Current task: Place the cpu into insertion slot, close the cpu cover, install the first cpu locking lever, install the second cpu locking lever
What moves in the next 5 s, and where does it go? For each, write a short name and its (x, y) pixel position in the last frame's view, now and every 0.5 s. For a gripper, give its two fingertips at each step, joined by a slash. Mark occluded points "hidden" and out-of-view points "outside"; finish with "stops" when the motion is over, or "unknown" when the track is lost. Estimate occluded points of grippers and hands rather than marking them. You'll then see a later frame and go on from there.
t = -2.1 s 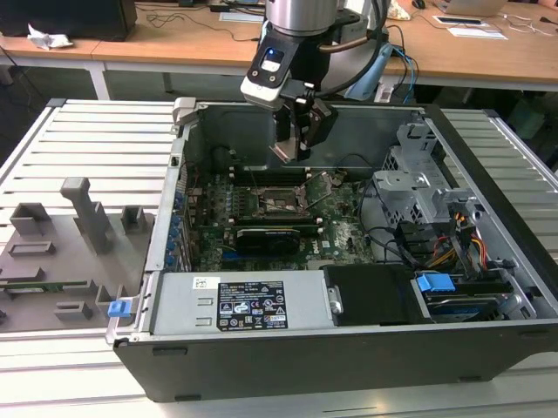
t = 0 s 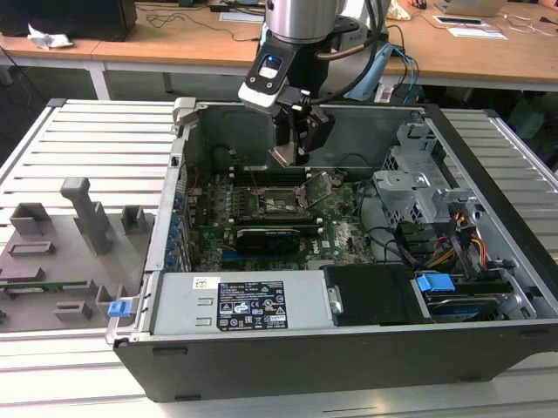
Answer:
silver cpu chip: (286, 154) (285, 156) (284, 158) (284, 161) (283, 162) (283, 164) (282, 165) stops
gripper: (299, 164)/(284, 147) (298, 167)/(283, 150) (297, 169)/(284, 151) (296, 171)/(283, 154) (296, 173)/(283, 156) (295, 175)/(283, 157) (295, 176)/(283, 158) stops

